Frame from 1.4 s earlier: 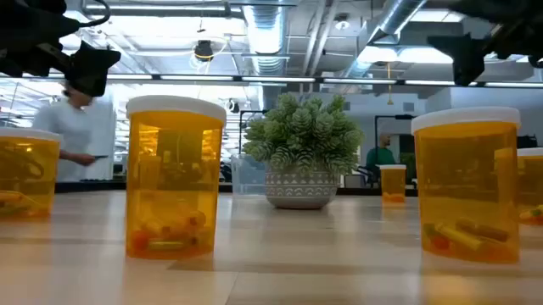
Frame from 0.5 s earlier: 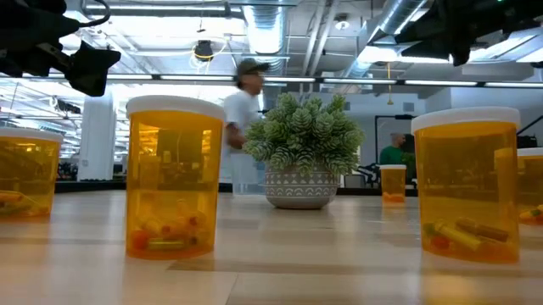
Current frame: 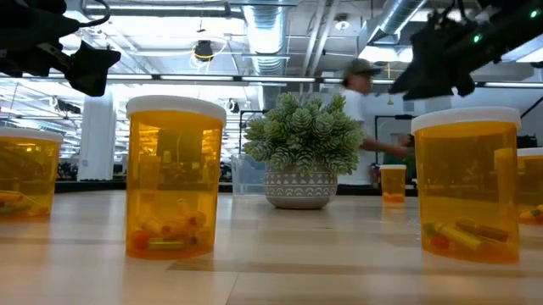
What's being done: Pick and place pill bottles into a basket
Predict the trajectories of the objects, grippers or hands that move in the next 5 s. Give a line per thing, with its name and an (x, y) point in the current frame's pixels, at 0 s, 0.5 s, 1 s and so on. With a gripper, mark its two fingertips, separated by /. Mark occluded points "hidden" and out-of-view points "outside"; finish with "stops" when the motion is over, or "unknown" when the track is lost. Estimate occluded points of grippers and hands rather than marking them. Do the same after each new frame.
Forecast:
amber pill bottle with white cap: (393, 184) (393, 184) (393, 184) (393, 184) (394, 184) (395, 184) (371, 164) hidden hidden hidden hidden
robot's right gripper: (389, 92)/(402, 99) (391, 140)/(406, 148) (381, 175)/(404, 179) (373, 192)/(396, 191) (371, 187)/(387, 186) (374, 188)/(383, 188) (348, 165)/(357, 165) (307, 103)/(314, 106) (282, 123)/(289, 126) (282, 143)/(289, 146) (285, 142)/(292, 145)

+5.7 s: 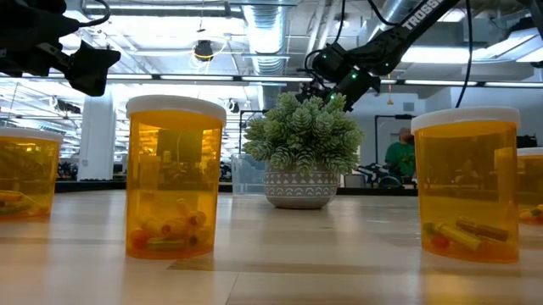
robot's right gripper: (289, 143)/(297, 147) (278, 164)/(287, 167) (280, 163)/(288, 164) (276, 158)/(280, 158) (258, 124)/(267, 133) (267, 61)/(270, 85) (328, 30)/(330, 55) (464, 17)/(440, 59) outside/(534, 94) outside/(518, 135) outside/(525, 152)

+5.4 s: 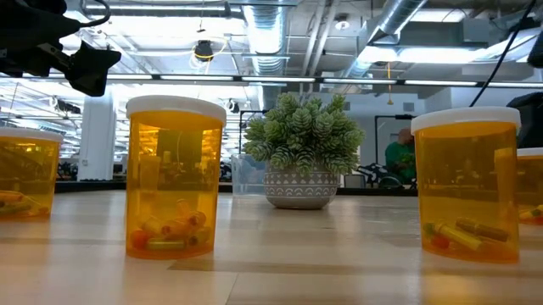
amber pill bottle with white cap: (525, 186) (518, 186) (512, 186) (446, 129) (353, 75) (320, 91) hidden hidden hidden hidden hidden
robot's right gripper: outside/(511, 165) (534, 163)/(505, 163) (523, 162)/(496, 163) (455, 110)/(439, 114) (356, 60)/(355, 65) (317, 77)/(323, 82) (302, 103)/(310, 108) (303, 103)/(311, 107) (304, 108)/(311, 112) (303, 120)/(310, 124) (296, 150)/(305, 153)

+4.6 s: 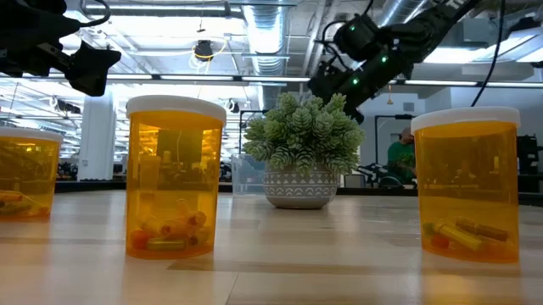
amber pill bottle with white cap: (467, 184) (467, 184) (467, 184) (467, 184) (467, 184) (467, 184) (467, 184) (467, 184) (462, 184) (451, 184) (442, 183)
robot's right gripper: (301, 127)/(308, 130) (296, 154)/(305, 157) (298, 157)/(308, 161) (298, 156)/(310, 161) (298, 91)/(306, 99) (383, 29)/(368, 53) (535, 60)/(478, 86) outside/(535, 108) outside/(503, 191) outside/(448, 166) (500, 162)/(402, 170)

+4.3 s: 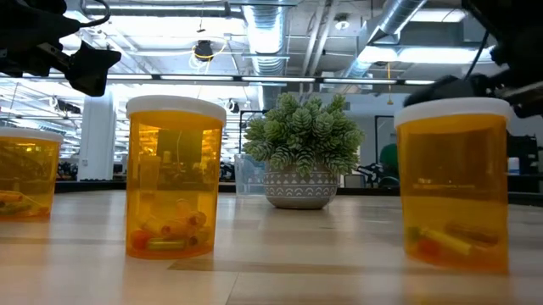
amber pill bottle with white cap: (454, 184) (445, 184) (437, 183) (428, 183) (343, 93) (257, 3) (277, 70) hidden hidden hidden hidden
robot's right gripper: outside/(475, 162) (514, 179)/(414, 183) (493, 124)/(390, 140) (456, 132)/(385, 143) outside/(312, 9) outside (273, 57)/(282, 65) (258, 105)/(269, 113) (263, 129)/(274, 136) (272, 133)/(284, 140) (272, 143)/(283, 148)

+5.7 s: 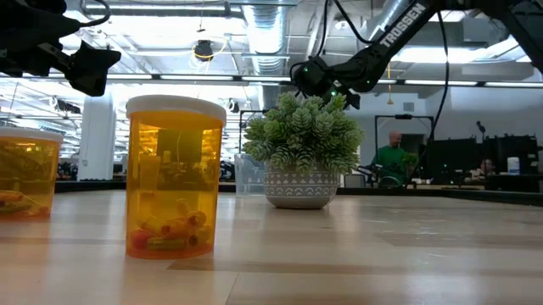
robot's right gripper: (270, 154)/(280, 159) (271, 155)/(282, 160) (267, 153)/(281, 159) (261, 129)/(274, 137) (282, 46)/(285, 67) outside/(352, 27) outside outside outside outside outside

